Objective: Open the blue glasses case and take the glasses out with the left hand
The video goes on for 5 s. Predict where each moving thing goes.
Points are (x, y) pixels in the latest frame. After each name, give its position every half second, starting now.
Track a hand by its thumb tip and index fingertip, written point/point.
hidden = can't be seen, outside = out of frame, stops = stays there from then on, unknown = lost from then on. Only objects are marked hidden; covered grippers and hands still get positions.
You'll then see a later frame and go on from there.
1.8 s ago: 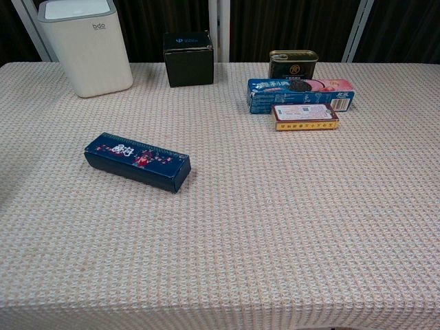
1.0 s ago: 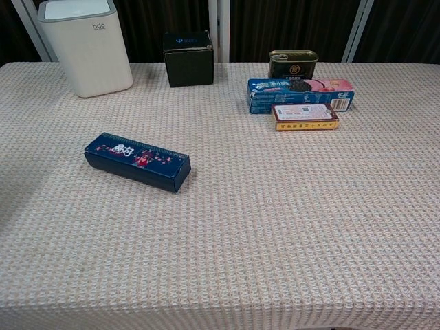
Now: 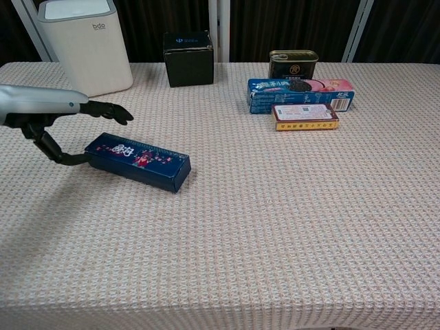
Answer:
blue glasses case: (137, 162) (131, 165) (131, 168) (131, 168) (131, 168) (131, 168) (131, 168) (131, 168) (131, 169) (130, 172) (123, 168)
left robot hand: (90, 157)/(133, 119) (75, 165)/(119, 129) (63, 166)/(108, 129) (89, 165)/(131, 90) (121, 165)/(153, 100) (141, 166)/(165, 107) (143, 167)/(165, 112) (143, 169)/(166, 115) (144, 169)/(165, 116) (143, 165)/(161, 117) (133, 156)/(148, 117)

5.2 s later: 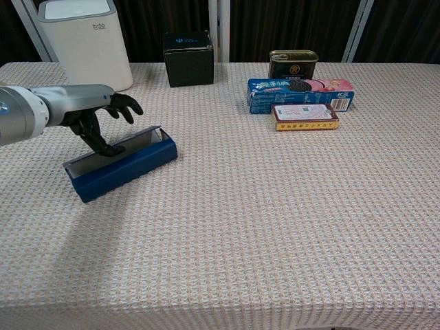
blue glasses case: (120, 164) (115, 155) (116, 157) (116, 157) (115, 157) (110, 157) (95, 155) (78, 155) (68, 162) (60, 176) (59, 182)
thin-framed glasses: hidden hidden hidden (126, 160) (126, 160) (124, 156) (112, 151) (96, 143) (83, 145) (63, 156) (60, 163)
left robot hand: (124, 148)/(142, 113) (112, 116)/(132, 72) (120, 125)/(148, 66) (132, 184)/(181, 122) (148, 189)/(197, 134) (142, 156)/(180, 124) (122, 133)/(157, 110) (95, 118)/(126, 96) (73, 116)/(103, 96) (45, 130)/(75, 113) (42, 135)/(73, 118)

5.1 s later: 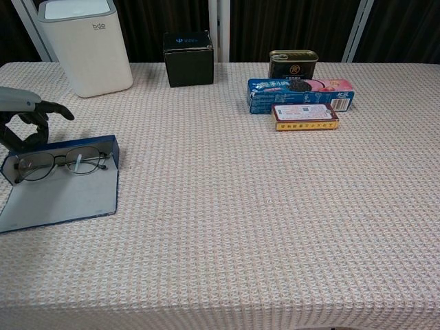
blue glasses case: (59, 183) (59, 183) (59, 183) (59, 183) (58, 183) (59, 178) (65, 162) (69, 153) (70, 155) stops
thin-framed glasses: (60, 164) (60, 164) (60, 164) (60, 164) (60, 163) (60, 158) (64, 144) (63, 162) (59, 185) stops
left robot hand: (43, 135)/(73, 119) (50, 153)/(74, 123) (54, 156)/(72, 135) (59, 154)/(73, 139) (62, 152)/(70, 141) (64, 146)/(70, 136) (67, 130)/(72, 118) (68, 121)/(73, 109) (68, 129)/(81, 92) (65, 131)/(84, 83) (55, 155)/(74, 120)

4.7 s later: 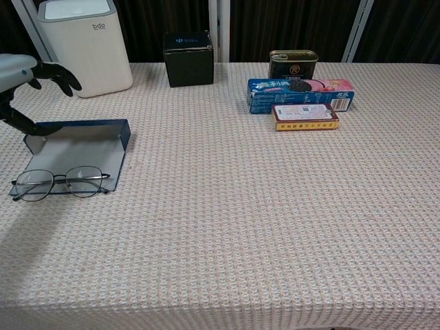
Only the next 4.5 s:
thin-framed glasses: (60, 184) (60, 184) (60, 184) (60, 184) (58, 185) (61, 188) (67, 199) (78, 210) (85, 215) (85, 215)
left robot hand: (62, 127)/(80, 89) (48, 180)/(69, 147) (55, 182)/(71, 160) (60, 187)/(70, 171) (61, 189)/(71, 165) (64, 192)/(72, 170) (71, 203)/(82, 180) (76, 217)/(102, 171) (58, 193)/(92, 124) (30, 145)/(57, 67)

